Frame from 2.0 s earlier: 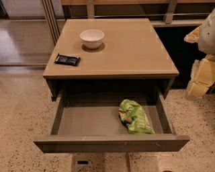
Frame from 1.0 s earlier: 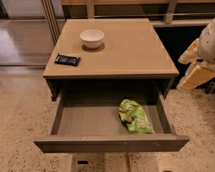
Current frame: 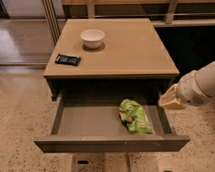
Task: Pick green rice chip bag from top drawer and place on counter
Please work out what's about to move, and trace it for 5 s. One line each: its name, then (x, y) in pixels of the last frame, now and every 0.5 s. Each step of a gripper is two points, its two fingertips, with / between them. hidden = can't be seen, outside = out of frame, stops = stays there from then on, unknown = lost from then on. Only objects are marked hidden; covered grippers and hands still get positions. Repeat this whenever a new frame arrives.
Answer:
robot gripper: (160, 101)/(159, 105) (158, 102)/(158, 107) (155, 105)/(154, 109) (150, 107)/(150, 113) (147, 105)/(147, 120) (146, 102)/(145, 127) (146, 96)/(144, 133) (140, 95)/(137, 130) (138, 98)/(135, 130) (137, 102)/(134, 130) (135, 105)/(134, 126)

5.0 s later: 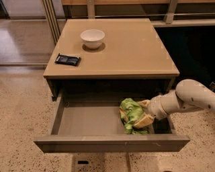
green rice chip bag: (134, 117) (134, 117) (132, 117) (132, 108) (135, 94) (137, 73) (137, 69) (135, 60) (133, 52) (133, 51) (133, 50)
robot gripper: (135, 105)/(134, 126) (135, 105)/(133, 126) (133, 104)/(132, 124) (132, 93)/(131, 114) (135, 77)/(133, 98) (137, 55)/(135, 79) (137, 52)/(135, 75) (135, 43)/(135, 66) (134, 37)/(134, 58) (134, 36)/(133, 56) (135, 36)/(132, 54)

